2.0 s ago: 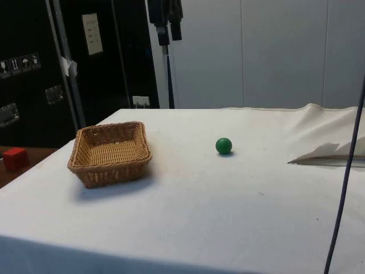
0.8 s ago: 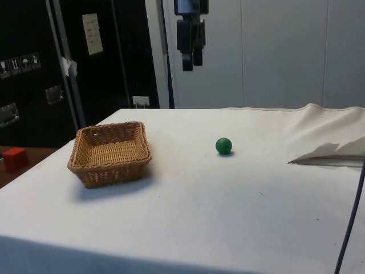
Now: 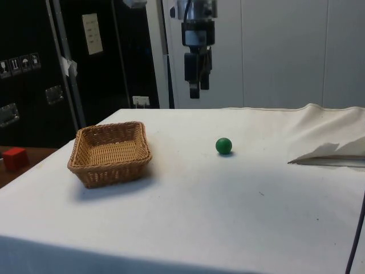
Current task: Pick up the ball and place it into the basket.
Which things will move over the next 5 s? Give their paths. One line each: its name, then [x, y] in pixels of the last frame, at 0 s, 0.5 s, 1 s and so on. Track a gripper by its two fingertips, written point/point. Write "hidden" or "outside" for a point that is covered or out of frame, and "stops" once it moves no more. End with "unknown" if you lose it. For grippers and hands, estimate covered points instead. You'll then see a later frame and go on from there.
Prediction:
green ball: [224, 146] [224, 146] [224, 146] [224, 146] [224, 146] [224, 146] [224, 146] [223, 145] [220, 142] [218, 139] [214, 135]
black robot gripper: [194, 98]/[205, 88] [203, 107]/[212, 99] [210, 116]/[218, 109] [214, 128]/[221, 118] [220, 135]/[227, 124] [220, 141]/[227, 129] [220, 147]/[227, 133] [218, 148]/[225, 135] [216, 146]/[223, 135] [214, 143]/[220, 134] [210, 138]/[217, 130]

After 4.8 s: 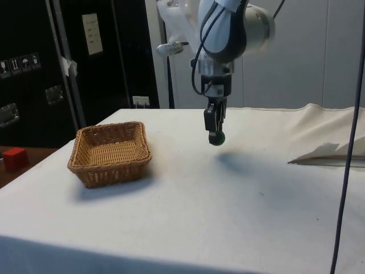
green ball: [217, 138] [211, 130] [205, 121] [199, 112] [188, 101] [177, 90] [166, 88] [151, 93] [132, 106] [124, 119] [118, 135]
black robot gripper: [213, 142]/[219, 133] [207, 134]/[213, 126] [201, 123]/[208, 116] [196, 113]/[202, 108] [185, 102]/[192, 97] [173, 93]/[180, 87] [160, 91]/[169, 85] [145, 96]/[155, 89] [126, 109]/[136, 102] [118, 123]/[128, 115] [112, 139]/[122, 131]

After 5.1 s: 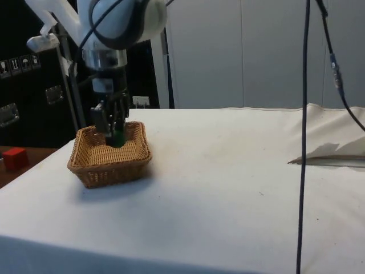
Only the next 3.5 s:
green ball: [116, 138] [108, 148] [111, 160] [111, 165] stops
black robot gripper: [110, 143]/[120, 134] [102, 153]/[112, 143] [100, 155]/[115, 143] [98, 149]/[117, 135] [106, 132]/[126, 120] [122, 108]/[141, 100] [143, 86]/[159, 86] [163, 84]/[176, 80]

